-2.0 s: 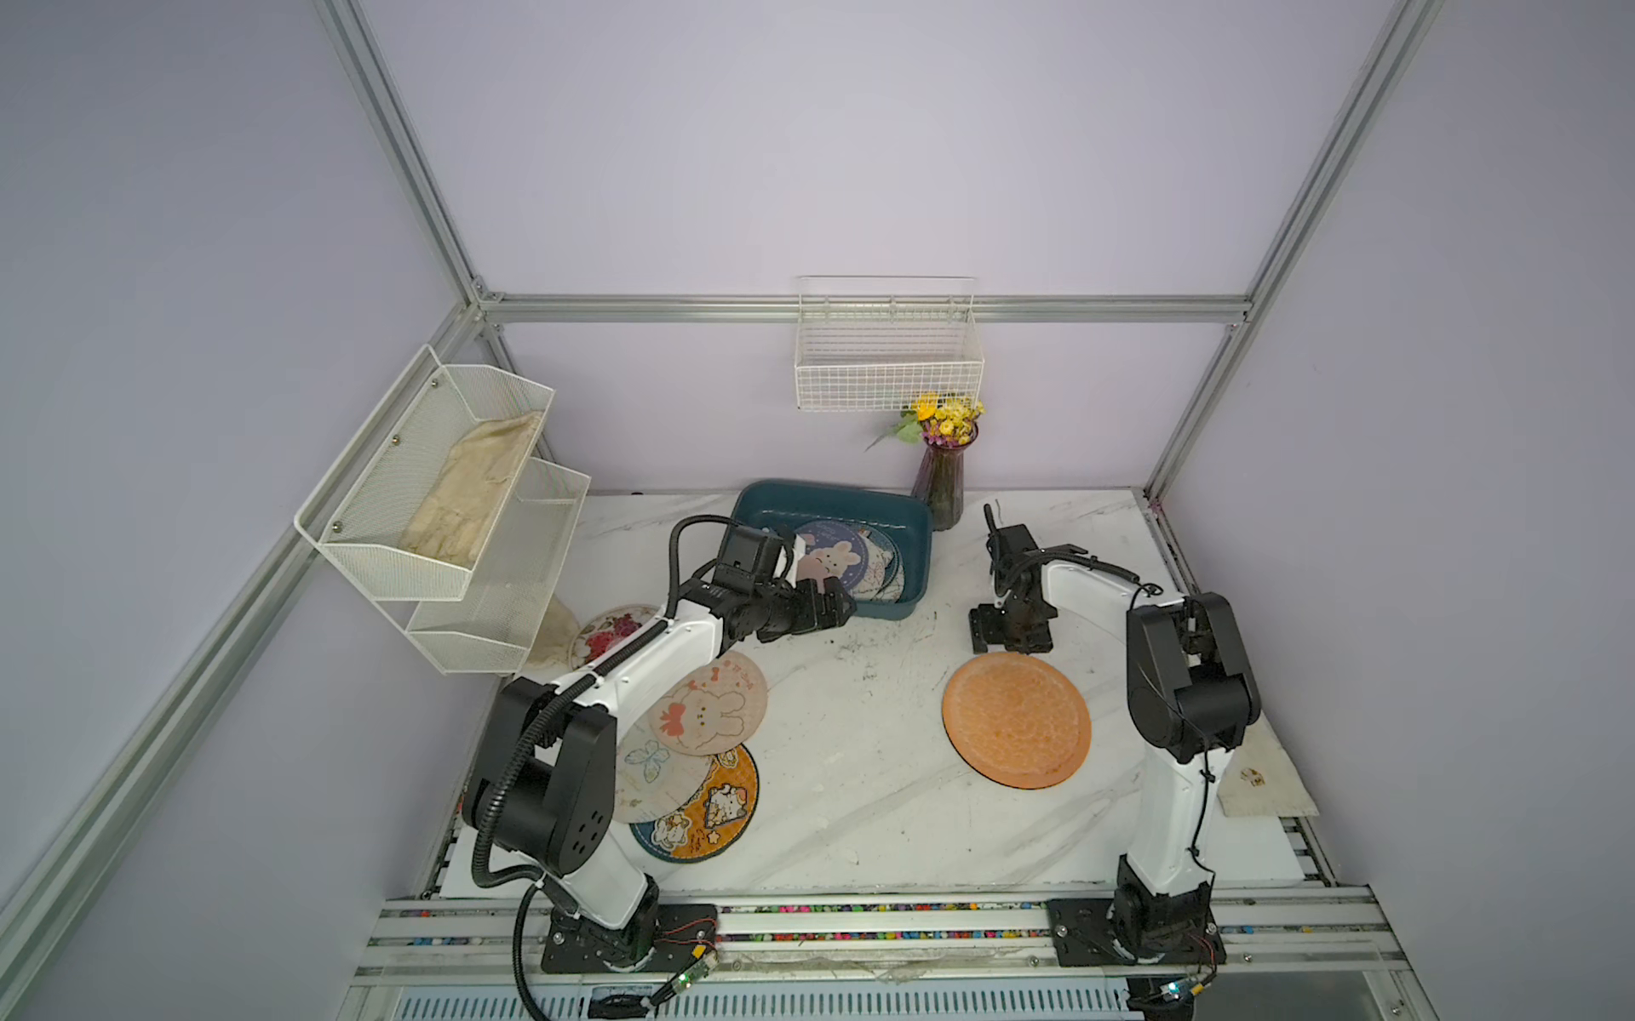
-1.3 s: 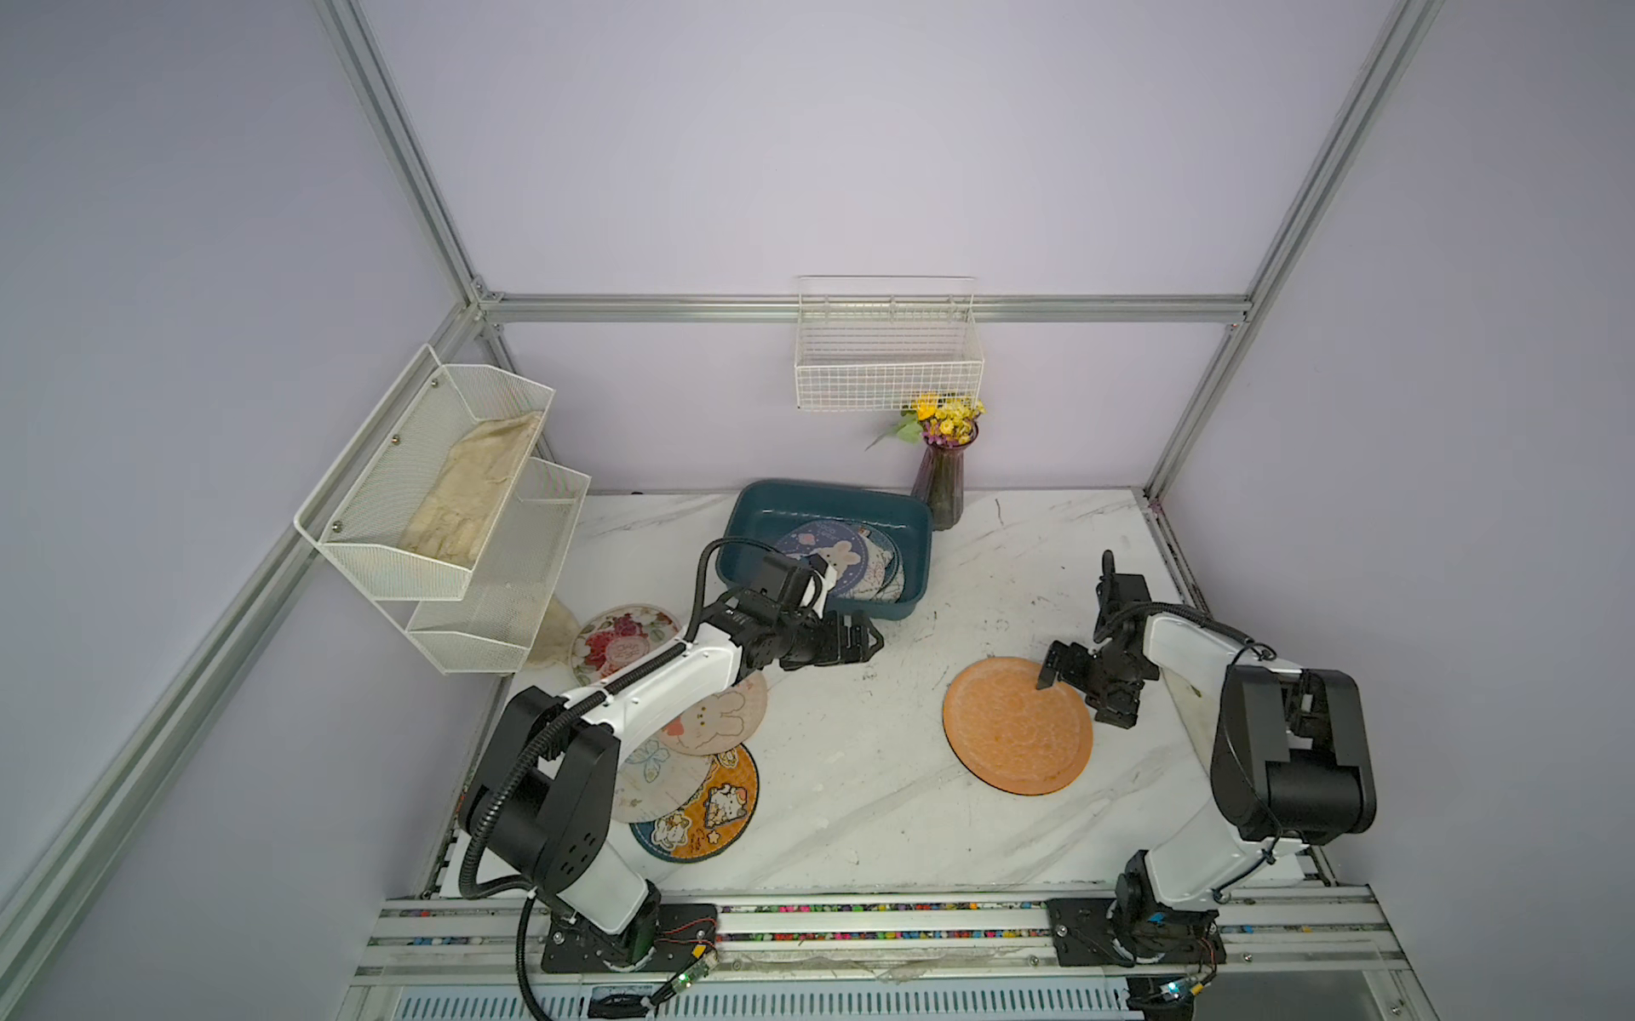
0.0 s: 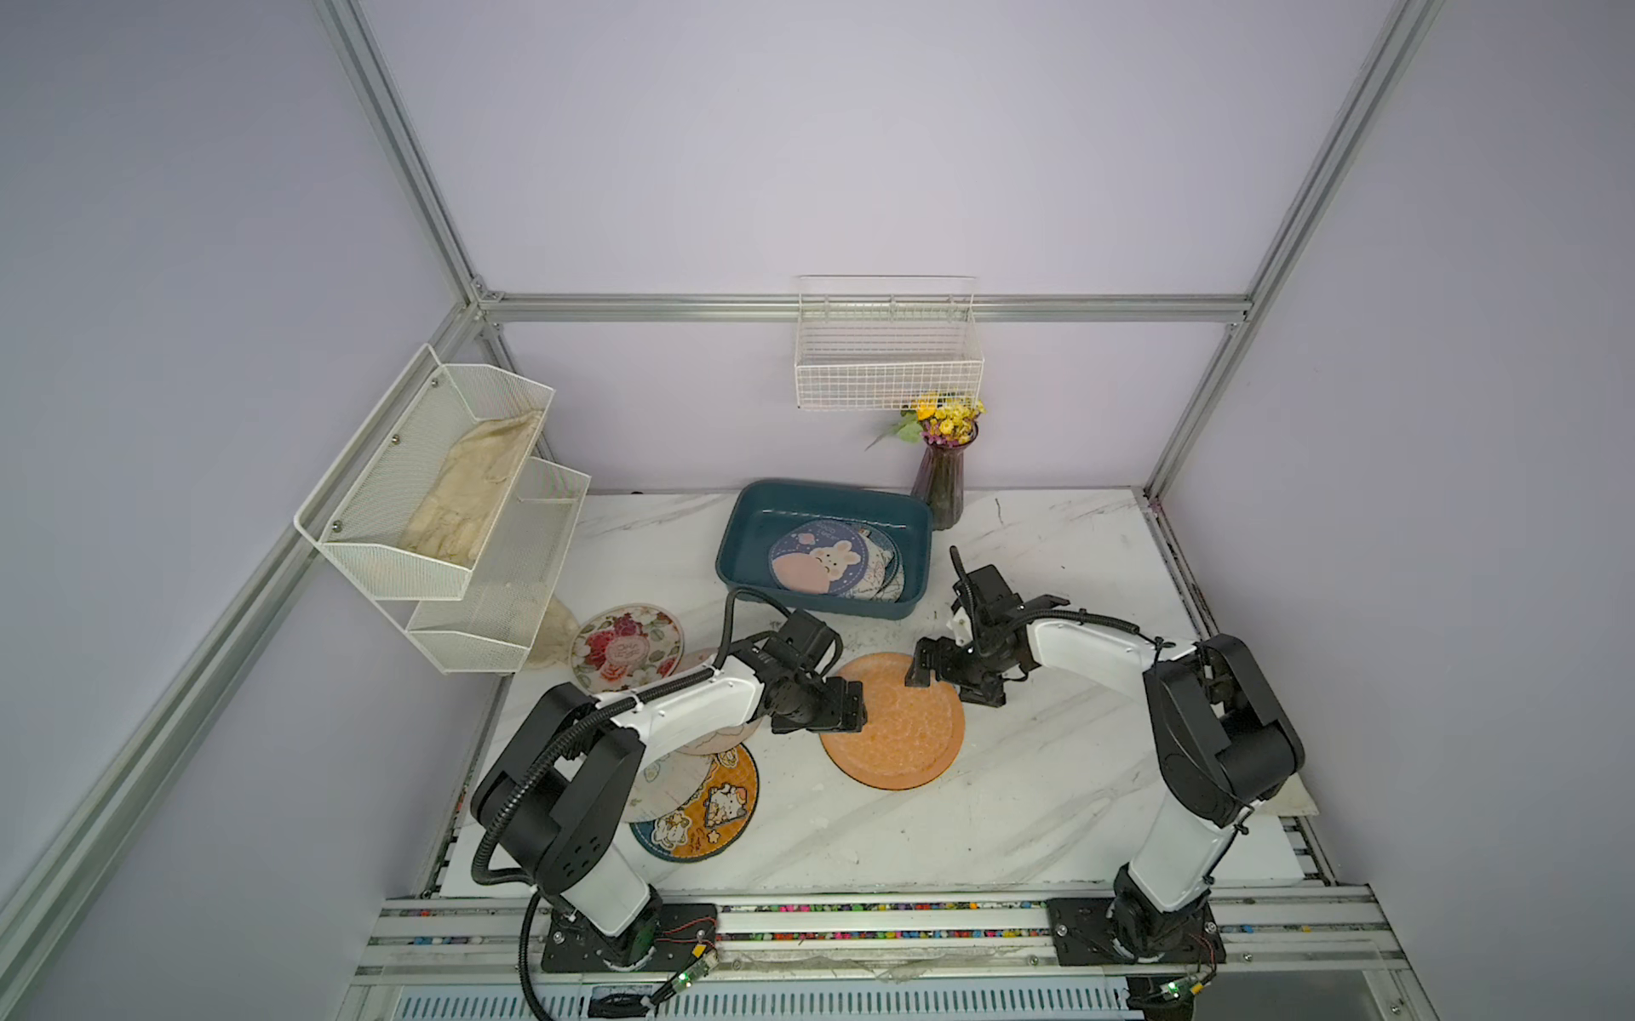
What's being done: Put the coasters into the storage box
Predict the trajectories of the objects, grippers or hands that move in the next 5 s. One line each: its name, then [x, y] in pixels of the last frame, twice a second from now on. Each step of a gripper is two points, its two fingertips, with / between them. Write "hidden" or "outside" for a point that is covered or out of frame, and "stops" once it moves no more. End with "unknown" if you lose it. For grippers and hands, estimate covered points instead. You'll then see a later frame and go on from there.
plain orange coaster: [892, 720] [893, 720] [894, 720] [893, 718] [892, 715] [890, 717] [877, 671] [849, 598] [834, 559] [832, 546] [825, 549]
robot's left gripper: [813, 721]/[865, 719] [816, 732]/[861, 730] [823, 728]/[864, 726] [824, 728]/[864, 726] [825, 728]/[864, 726] [826, 726]/[866, 724] [803, 694]/[856, 685] [761, 696]/[818, 681] [750, 708]/[808, 693] stops
robot's right gripper: [907, 682]/[960, 699] [917, 698]/[963, 707] [919, 702]/[961, 708] [918, 703]/[959, 709] [910, 704]/[947, 709] [916, 711]/[922, 712] [900, 667]/[906, 669] [871, 581]/[877, 583] [852, 550]/[857, 553] [858, 551]/[863, 555] [861, 546]/[887, 561]

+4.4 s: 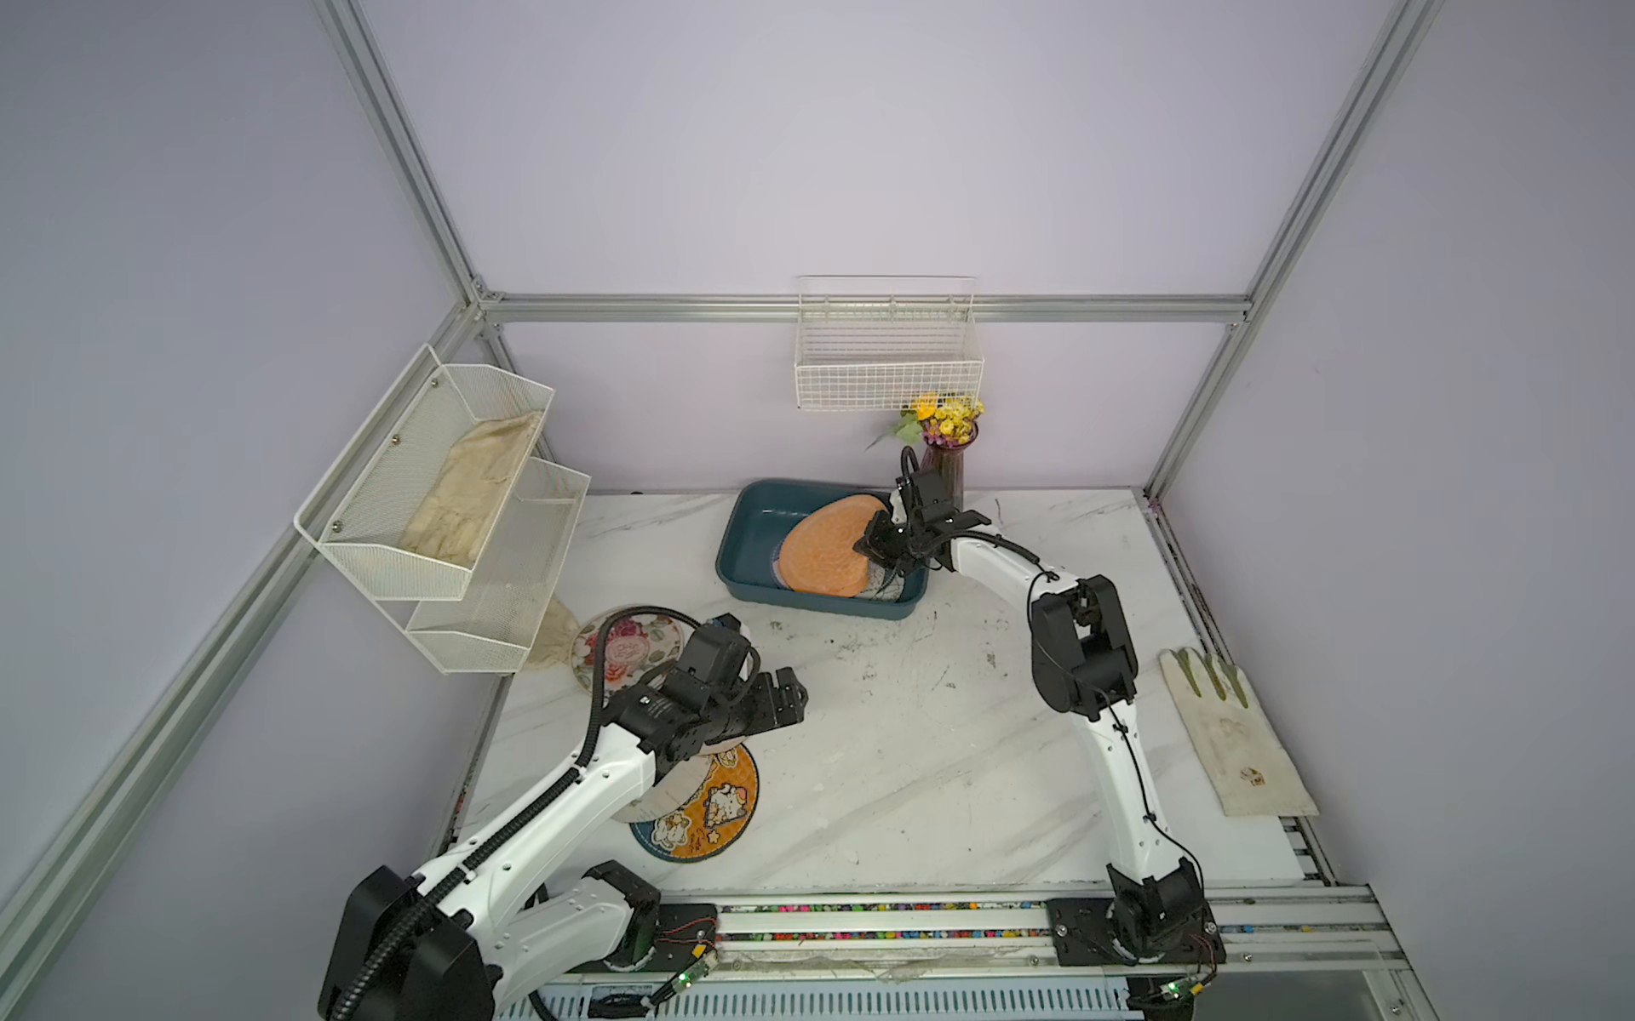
pink bunny coaster: [708, 699] [708, 699] [708, 699] [708, 699] [708, 699] [708, 699] [708, 699] [724, 699] [752, 702] [800, 715] [820, 727]
robot's left gripper: [747, 711]/[805, 696] [746, 711]/[805, 695] [740, 717]/[800, 699] [682, 714]/[742, 686] [638, 715]/[695, 683] [640, 709]/[697, 683] [647, 703]/[703, 677] [670, 693]/[723, 669] [713, 686]/[767, 670] [774, 678]/[828, 670] [775, 689]/[831, 681]
robot's right gripper: [855, 546]/[860, 550] [859, 542]/[881, 556] [861, 533]/[895, 550] [860, 561]/[902, 578] [871, 609]/[915, 624] [870, 605]/[914, 621] [869, 604]/[914, 619] [870, 604]/[914, 619] [874, 611]/[919, 626] [875, 633]/[920, 648] [859, 673]/[905, 684]

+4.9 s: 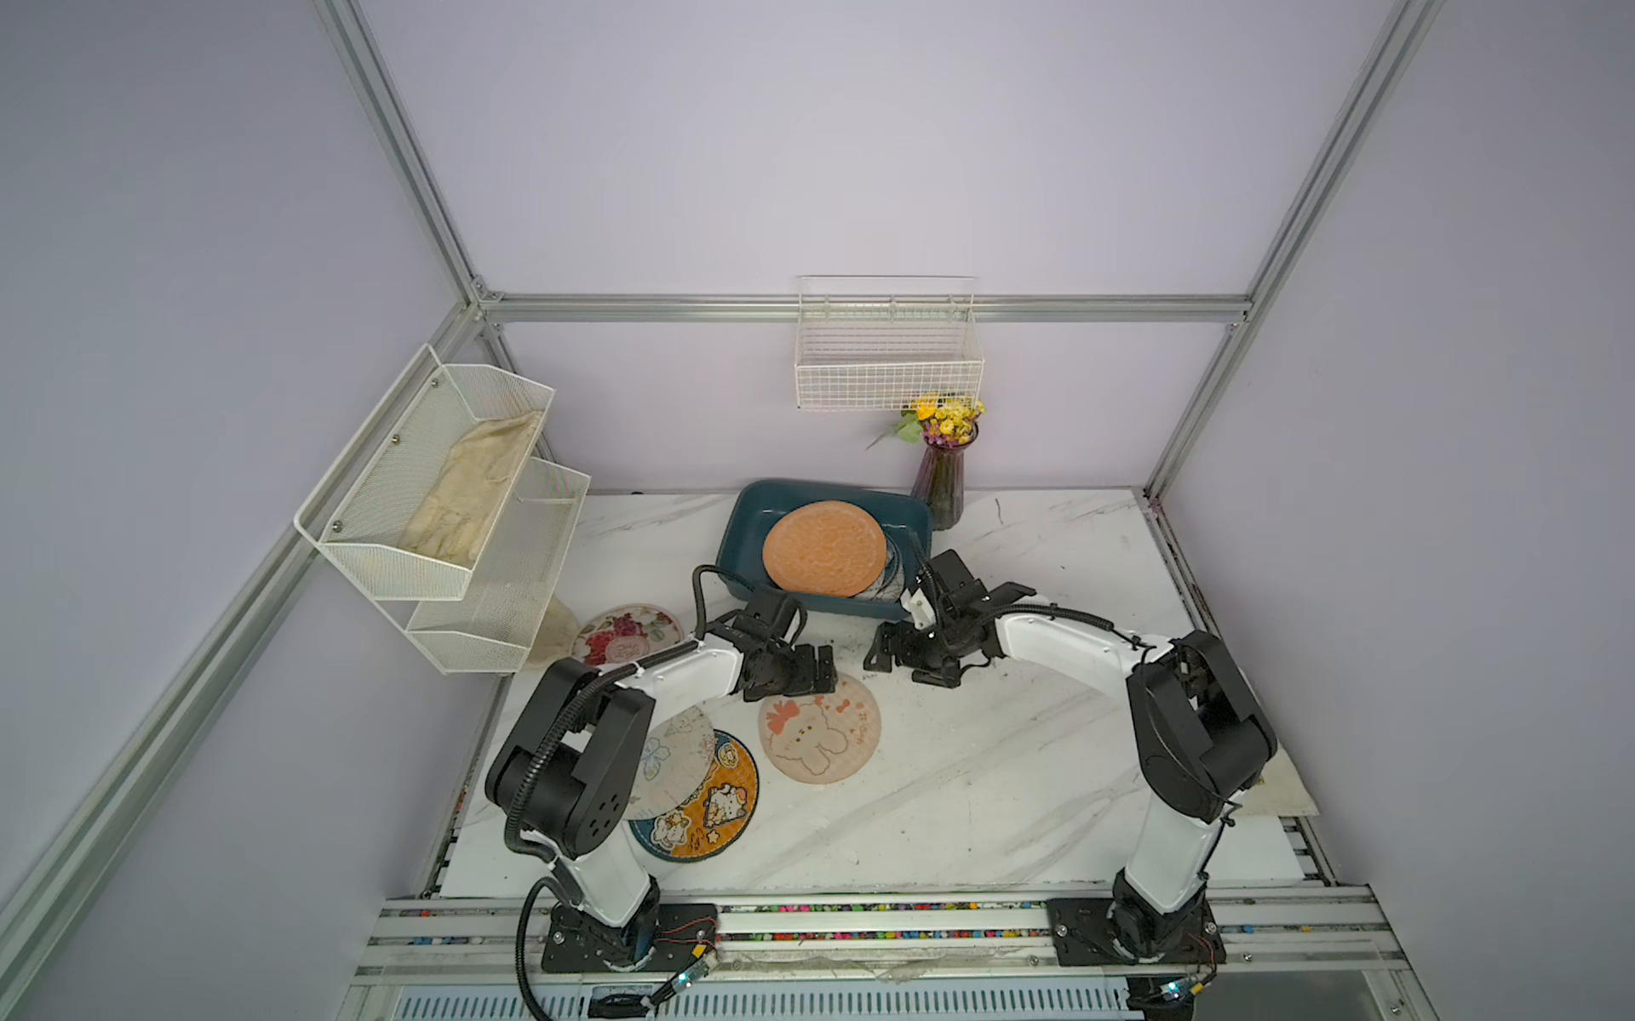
pink bunny coaster: [820, 727] [820, 727] [820, 727] [820, 727] [823, 730] [826, 712] [843, 633] [863, 556] [832, 556] [823, 559] [815, 561]
robot's left gripper: [780, 685]/[836, 678] [757, 711]/[815, 702] [759, 724]/[811, 715] [772, 724]/[820, 716] [791, 725]/[804, 722] [798, 716]/[799, 716] [844, 603]/[846, 603] [870, 533]/[871, 533] [817, 534]/[820, 534] [761, 552]/[816, 545] [739, 593]/[797, 581]
robot's right gripper: [864, 666]/[910, 678] [847, 698]/[887, 704] [845, 699]/[880, 703] [840, 701]/[873, 703] [838, 701]/[871, 703] [857, 699]/[899, 706] [890, 681]/[932, 695] [915, 668]/[955, 688] stops

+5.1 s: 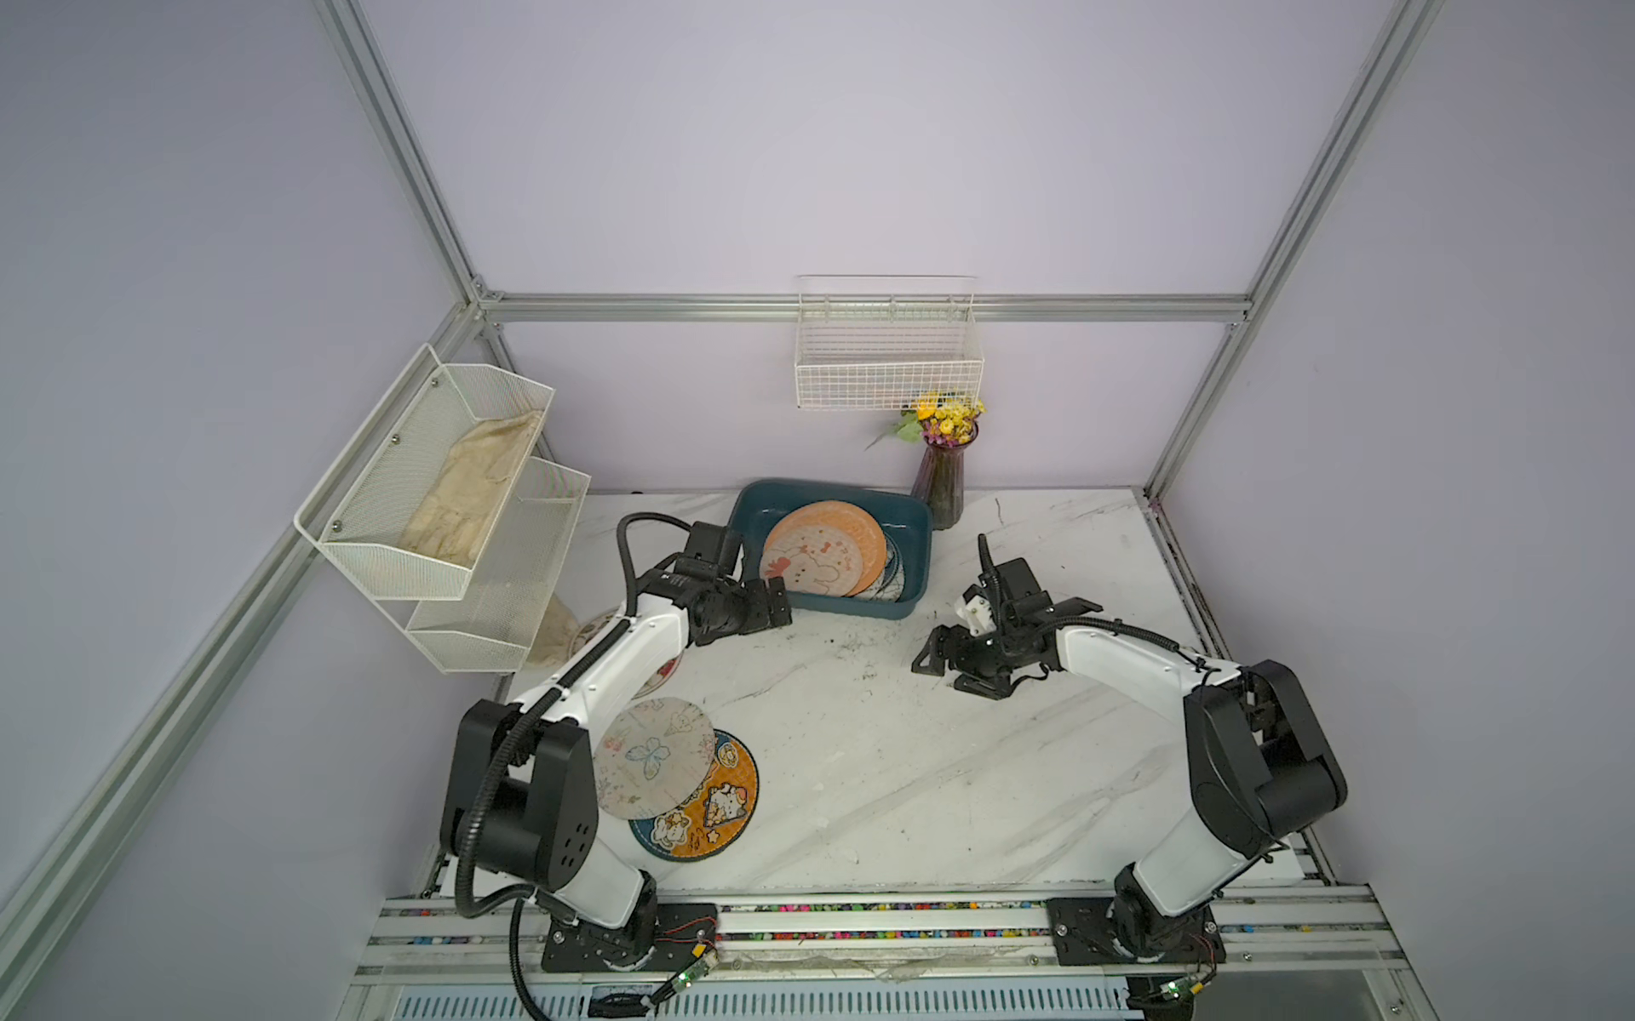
robot's left gripper: [731, 623]/[789, 608] [656, 677]/[714, 646] [596, 686]/[650, 649] [580, 687]/[635, 652] [581, 677]/[637, 647] [594, 682]/[651, 657] [642, 684]/[701, 666] [651, 638]/[704, 628] [606, 628]/[644, 618] [602, 611]/[636, 601] [608, 611]/[637, 601]
robot's right gripper: [913, 669]/[953, 686] [891, 673]/[932, 688] [887, 676]/[928, 690] [883, 667]/[924, 680] [881, 661]/[922, 674] [882, 662]/[923, 675] [883, 663]/[925, 675] [888, 678]/[930, 690] [882, 673]/[922, 687] stops

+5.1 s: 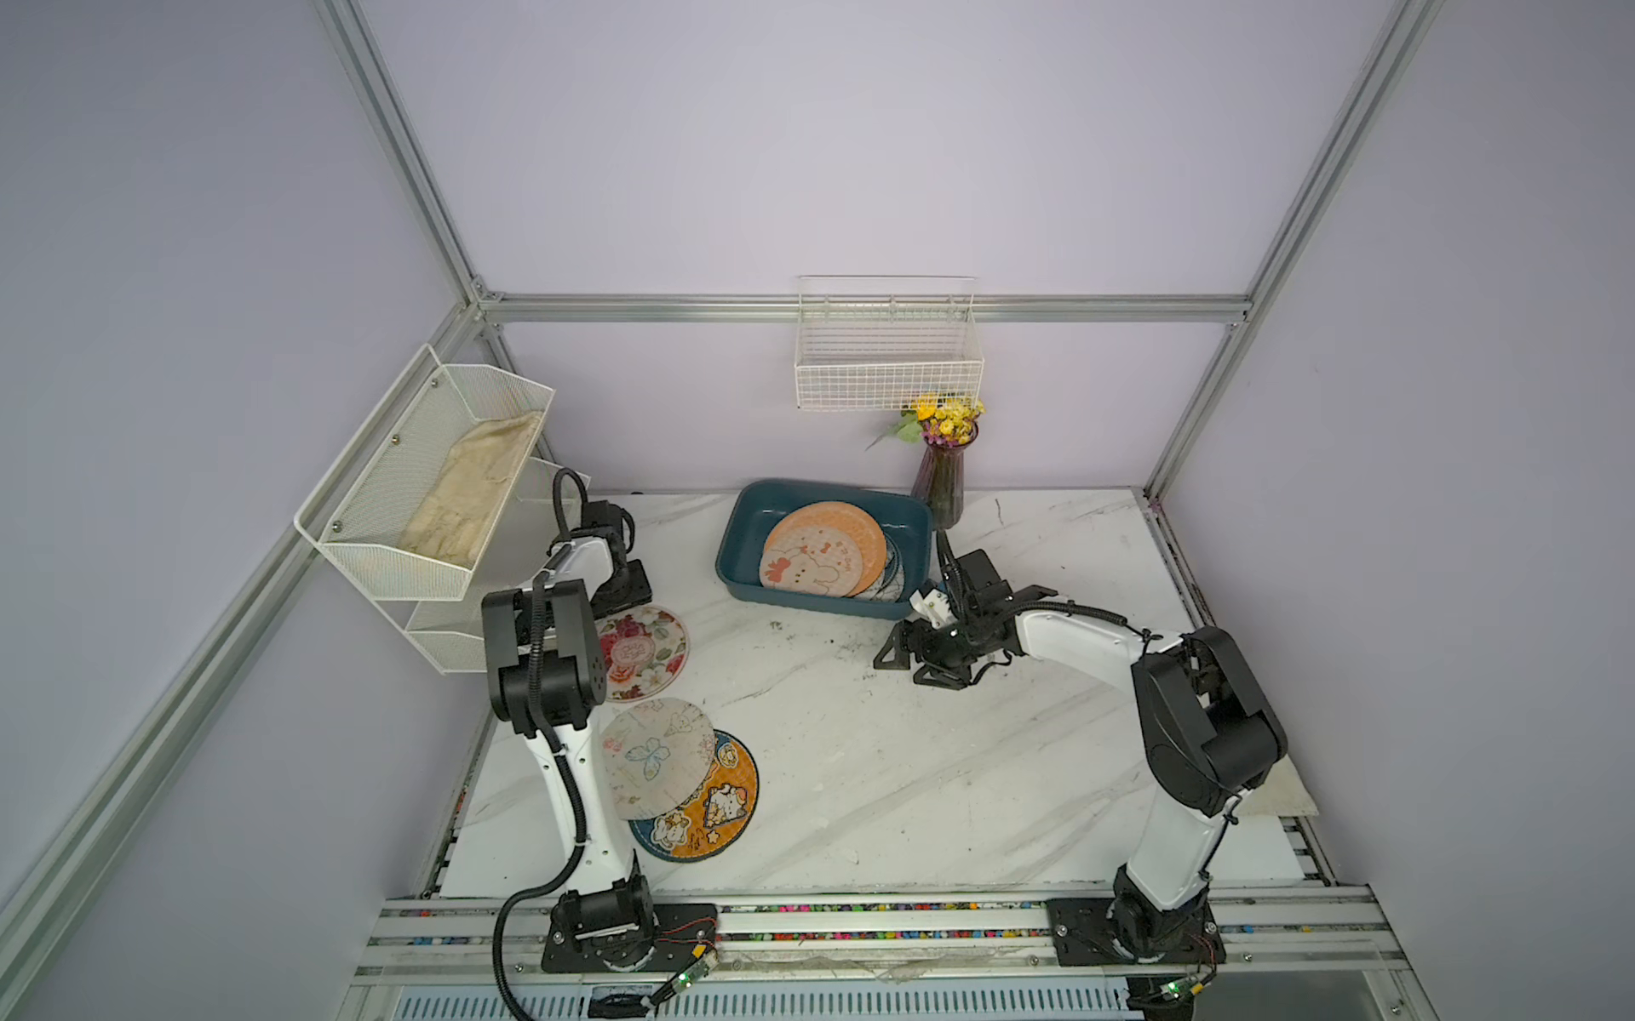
red floral coaster: [631, 651] [644, 656] [661, 669] [674, 679] [674, 679] [677, 679] [731, 682] [820, 692] [838, 694] stops
robot's left gripper: [611, 614]/[639, 603] [634, 625]/[662, 614] [669, 626]/[707, 615] [622, 618]/[680, 600] [611, 675]/[668, 651] [626, 681]/[682, 657] [681, 675]/[737, 656] [766, 685]/[823, 674] [785, 691]/[840, 684] stops

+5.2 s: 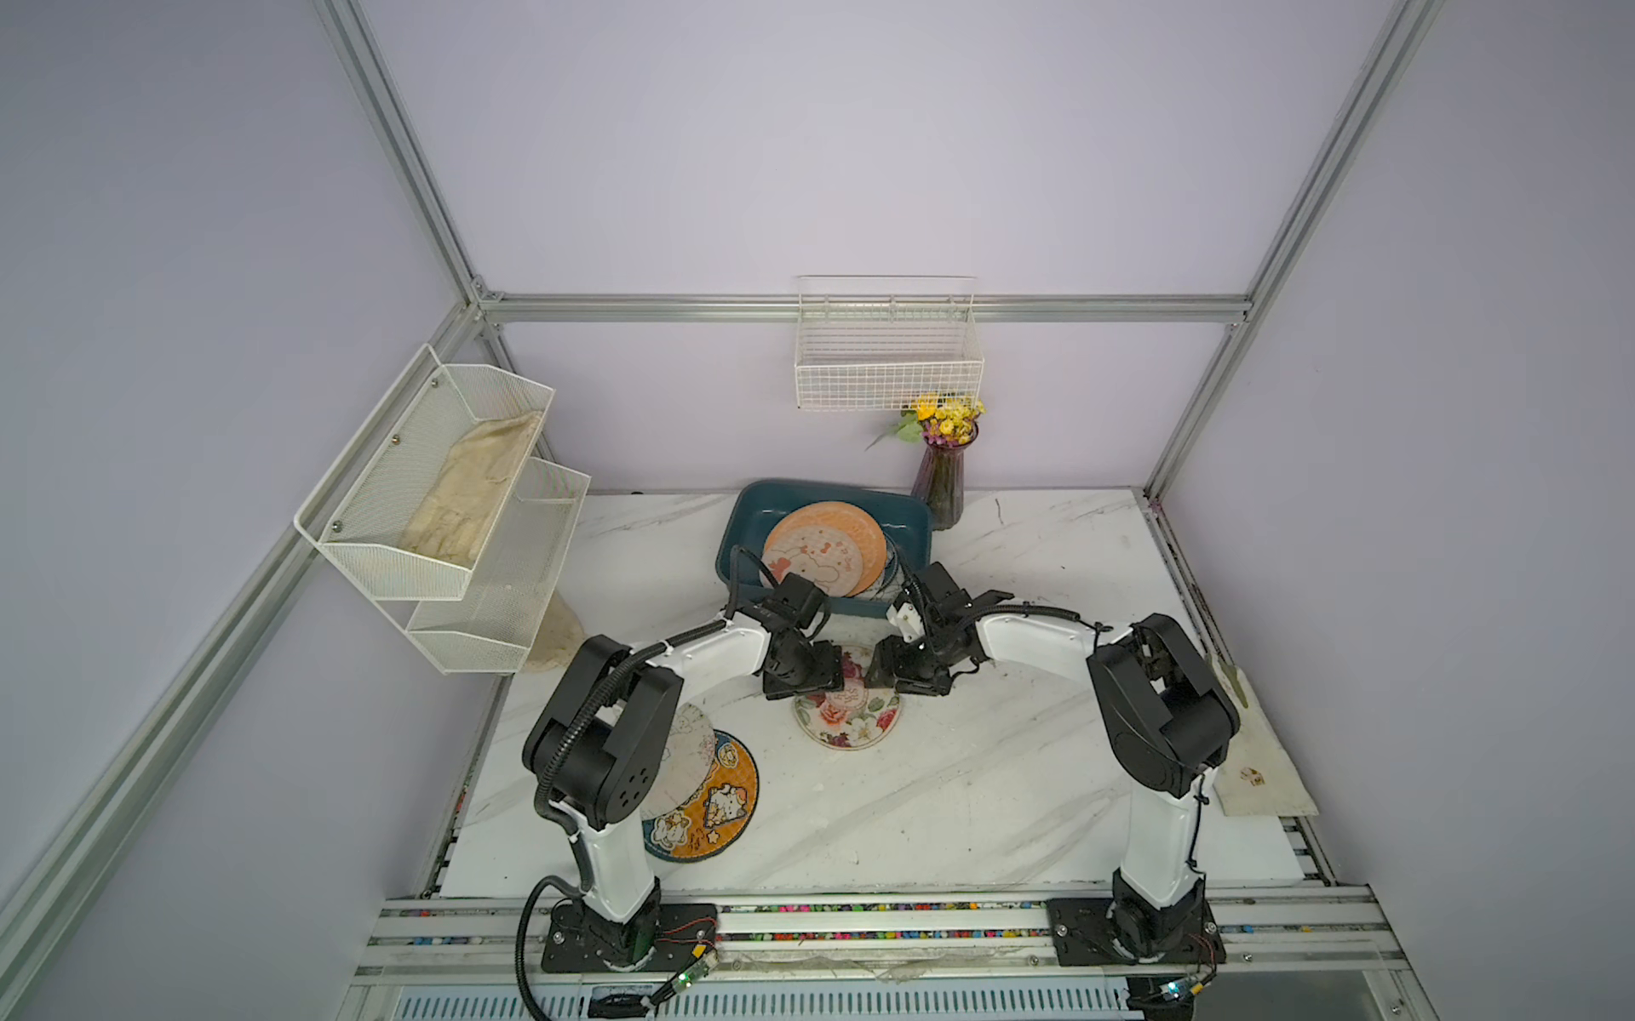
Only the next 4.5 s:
red floral coaster: [848, 694] [851, 699] [848, 647] [842, 596] [832, 550] [814, 545] [804, 554] stops
robot's left gripper: [801, 692]/[844, 685] [818, 697]/[826, 695] [823, 681]/[825, 681] [850, 544]/[851, 544] [848, 523]/[849, 522] [754, 533]/[785, 524] [725, 558]/[778, 545] [688, 672]/[746, 647] [625, 758]/[678, 710] [586, 796]/[628, 735]
robot's right gripper: [864, 686]/[895, 691] [863, 686]/[894, 692] [881, 680]/[919, 690] [893, 674]/[931, 687] [898, 665]/[936, 680] [900, 663]/[938, 680] [900, 663]/[938, 680] [898, 662]/[936, 678] [893, 657]/[930, 674] [885, 647]/[920, 664]

